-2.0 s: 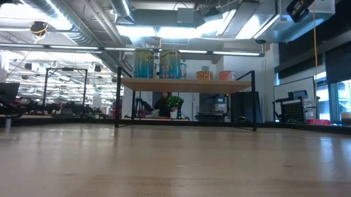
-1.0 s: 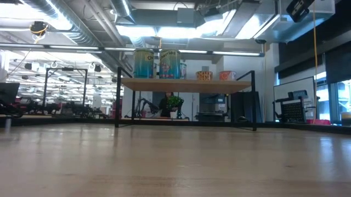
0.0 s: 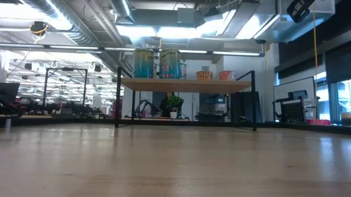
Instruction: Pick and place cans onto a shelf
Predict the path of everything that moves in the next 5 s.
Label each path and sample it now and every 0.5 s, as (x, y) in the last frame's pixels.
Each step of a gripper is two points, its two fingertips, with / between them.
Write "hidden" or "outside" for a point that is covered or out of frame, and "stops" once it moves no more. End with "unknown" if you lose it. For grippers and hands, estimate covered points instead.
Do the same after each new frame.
green tuna can: hidden (24, 14) (176, 6) (216, 14) (223, 23) (222, 46) (220, 76) (218, 106) (219, 123) (220, 129) (220, 129)
left gripper: outside (8, 0)/(26, 14) (166, 5)/(165, 14) (208, 15)/(208, 21) (215, 26)/(215, 30) (213, 45)/(214, 50) (210, 72)/(211, 77) (207, 99)/(208, 104) (214, 108)/(211, 111) (216, 76)/(211, 76) (216, 27)/(210, 27)
right gripper: (295, 22)/(313, 0) (295, 22)/(313, 0) (294, 22)/(313, 0) (294, 23)/(316, 2) (293, 23)/(318, 3) (293, 23)/(318, 3) (293, 23)/(318, 3) (293, 23)/(318, 3) (293, 23)/(318, 3) (291, 21)/(311, 3) (283, 21)/(291, 6)

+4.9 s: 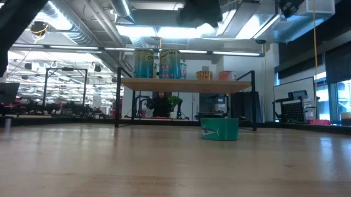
green tuna can: (220, 129) (220, 129) (220, 129) (220, 129) (220, 129) (220, 129) (220, 129) (220, 129) (220, 129) (218, 109) (217, 84)
left gripper: (216, 27)/(210, 27) outside outside (97, 12)/(122, 6) (78, 29)/(106, 17) (76, 27)/(100, 13) (73, 24)/(94, 8) (72, 23)/(91, 5) (72, 23)/(91, 5) (72, 23)/(91, 4) (72, 23)/(90, 2)
right gripper: (287, 18)/(301, 2) (269, 32)/(258, 20) (255, 34)/(243, 26) (246, 36)/(234, 37) (235, 35)/(224, 38) (231, 64)/(229, 69) (228, 92)/(234, 100) (226, 112)/(235, 120) (225, 119)/(229, 123) (222, 100)/(224, 103) (218, 75)/(219, 76)

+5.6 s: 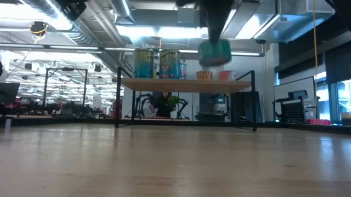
green tuna can: (214, 53) (210, 62) (206, 71) (203, 76) (201, 76) stops
left gripper: (72, 22)/(90, 0) (72, 22)/(92, 4) (72, 22)/(95, 7) (71, 22)/(98, 11) (70, 22)/(100, 16) (70, 22)/(100, 16) (70, 22)/(99, 14) (70, 23)/(98, 11) (71, 23)/(98, 8) stops
right gripper: (213, 45)/(214, 44) (209, 56)/(209, 56) (206, 66)/(204, 67) (203, 73)/(201, 74) (202, 70)/(199, 72) (204, 55)/(200, 57) (217, 23)/(208, 21) outside outside outside outside

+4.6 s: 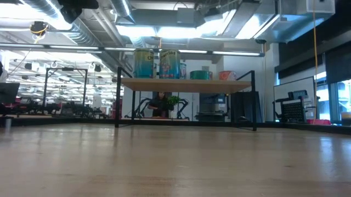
short yellow-orange can: hidden hidden hidden hidden hidden hidden hidden hidden (339, 24) (274, 37) (240, 57)
left gripper: (70, 24)/(98, 7) (70, 24)/(99, 7) (70, 24)/(99, 7) (69, 24)/(99, 8) (69, 24)/(99, 8) (70, 23)/(100, 6) (70, 22)/(101, 4) (71, 22)/(101, 2) (75, 18)/(99, 0) stops
right gripper: outside outside outside outside outside outside outside outside (340, 16)/(350, 8) (279, 32)/(284, 28) (246, 53)/(248, 52)

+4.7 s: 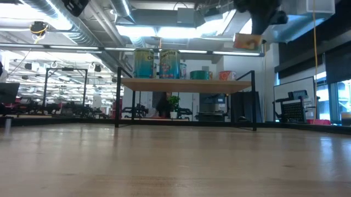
short yellow-orange can: (247, 42) (237, 64) (231, 75) stops
left gripper: (76, 17)/(98, 0) (74, 20)/(97, 1) (73, 21)/(97, 1) (73, 21)/(97, 1) (73, 21)/(97, 1) (74, 20)/(97, 1) (75, 18)/(100, 4) outside outside (48, 17)/(45, 0) (61, 24)/(54, 1)
right gripper: (254, 38)/(257, 36) (242, 61)/(244, 59) (236, 73)/(239, 72) (235, 73)/(239, 72) (232, 71)/(236, 70) (233, 42)/(230, 44) (237, 13)/(231, 9) outside outside outside (279, 31)/(285, 2)

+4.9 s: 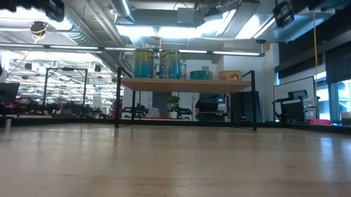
left gripper: (60, 22)/(53, 0) (66, 34)/(64, 5) (71, 54)/(71, 25) (73, 60)/(72, 32) (73, 61)/(74, 33) (73, 63)/(80, 39) stops
right gripper: (279, 27)/(285, 0) (281, 54)/(282, 18) (282, 70)/(282, 36) (280, 78)/(278, 58) (290, 94)/(275, 70) (289, 92)/(275, 70) (286, 88)/(275, 71) stops

